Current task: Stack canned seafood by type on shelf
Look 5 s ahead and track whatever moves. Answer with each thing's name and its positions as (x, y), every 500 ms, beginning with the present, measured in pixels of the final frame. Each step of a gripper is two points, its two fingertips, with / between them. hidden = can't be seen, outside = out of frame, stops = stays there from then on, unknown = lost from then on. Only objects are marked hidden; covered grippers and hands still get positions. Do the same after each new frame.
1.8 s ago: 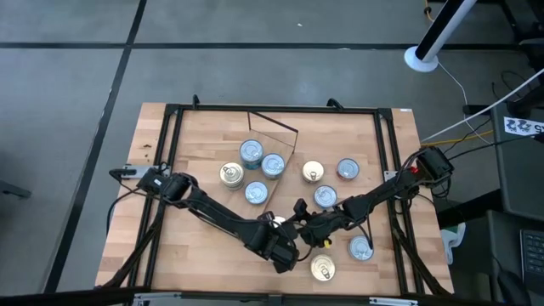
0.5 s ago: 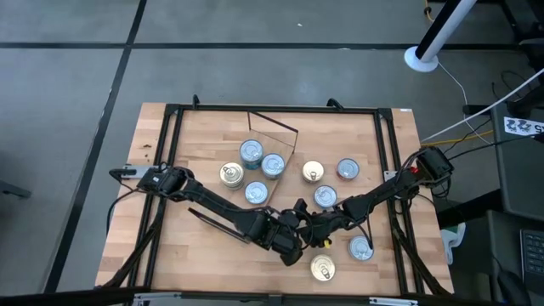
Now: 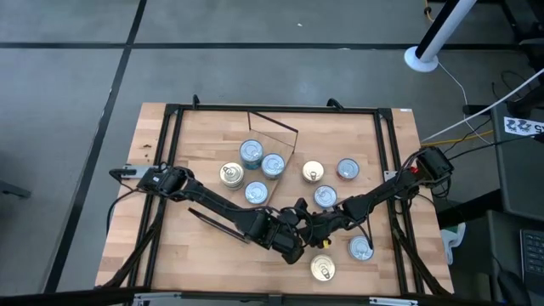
robot's left gripper: (288, 233)/(288, 233) (288, 232)/(288, 232) (288, 232)/(288, 232) (288, 231)/(288, 231) (288, 231)/(288, 231) (288, 231)/(288, 231) (291, 231)/(291, 231) (283, 247)/(284, 249) (274, 238)/(274, 249) (274, 238)/(272, 246) (274, 240)/(273, 242)

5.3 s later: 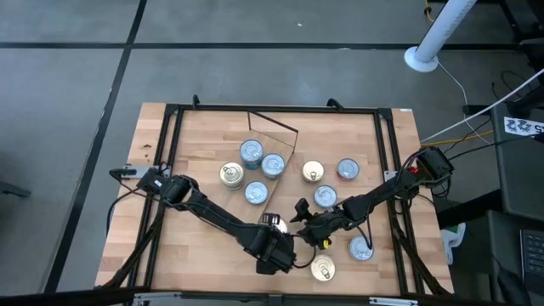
robot's left gripper: (275, 241)/(275, 241) (278, 242)/(278, 242) (282, 240)/(282, 240) (284, 234)/(284, 234) (282, 228)/(282, 228) (278, 228)/(281, 240) (274, 227)/(278, 243) (274, 229)/(277, 245) (272, 229)/(274, 240) (264, 212)/(266, 224) (260, 197)/(263, 209)

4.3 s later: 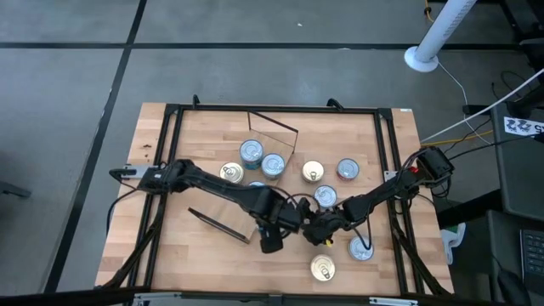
robot's left gripper: (269, 219)/(270, 231) (263, 202)/(266, 214) (255, 179)/(257, 191) (230, 151)/(232, 164) (223, 154)/(223, 165) (232, 157)/(232, 168) (235, 157)/(234, 169) (235, 158)/(234, 170) (235, 159)/(234, 174) (235, 168)/(232, 183) (240, 170)/(239, 185)
robot's right gripper: (301, 227)/(294, 218) (301, 226)/(293, 217) (302, 223)/(294, 214) (313, 204)/(308, 191) (315, 187)/(313, 173) stops

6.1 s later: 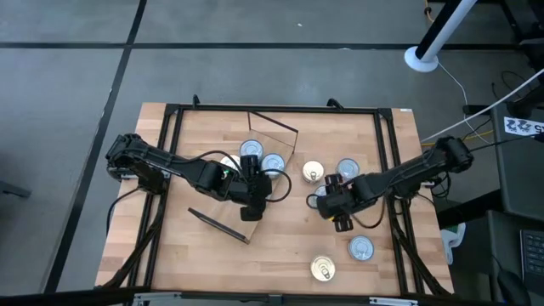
teal can with silver lid: (325, 197) (325, 197) (325, 197) (325, 197) (325, 197) (324, 198) (320, 199) (313, 198) (303, 195) (293, 184) (279, 170)
robot's left gripper: (267, 177)/(268, 194) (267, 177)/(268, 194) (267, 177)/(268, 193) (267, 177)/(267, 193) (267, 177)/(267, 193) (268, 174)/(267, 190) (263, 168)/(263, 184) (263, 168)/(263, 185) (263, 168)/(263, 185) (258, 162)/(258, 179) (248, 154)/(250, 172)
robot's right gripper: (330, 212)/(327, 198) (330, 213)/(327, 200) (330, 212)/(327, 200) (330, 209)/(328, 203) (330, 209)/(329, 205) (330, 207)/(330, 207) (325, 209)/(325, 209) (318, 208)/(318, 208) (309, 202)/(309, 202) (300, 194)/(300, 194) (288, 178)/(288, 178)

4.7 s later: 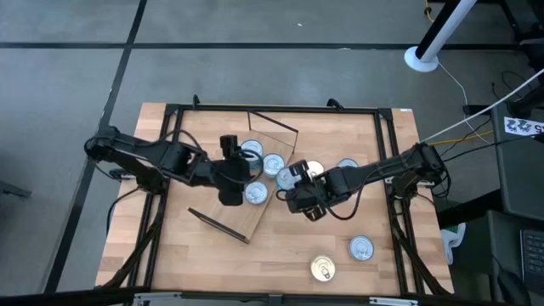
teal can with silver lid: (288, 179) (274, 163) (264, 152) (255, 150) (252, 148) stops
robot's right gripper: (296, 188)/(296, 188) (283, 170)/(283, 170) (274, 158)/(274, 158) (264, 154)/(264, 154) (263, 152)/(263, 152) (260, 152)/(260, 152) (260, 153)/(260, 153) (261, 151)/(261, 151) (263, 149)/(261, 146) (290, 159)/(288, 155) (324, 171)/(323, 167)

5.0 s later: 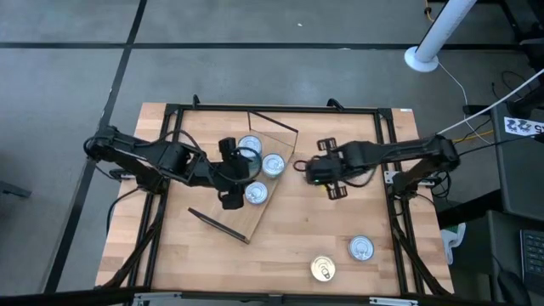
red can with silver lid: hidden hidden (348, 169) (348, 169) (348, 169) (348, 169) (348, 169) (348, 170) hidden hidden (306, 201)
robot's right gripper: (324, 171)/(323, 167) (348, 179)/(348, 175) (350, 182)/(351, 178) (348, 182)/(348, 178) (349, 180)/(350, 176) (350, 179)/(350, 176) (350, 179)/(350, 179) (349, 182)/(349, 182) (333, 191)/(333, 191) (322, 204)/(322, 204) (308, 208)/(308, 208)

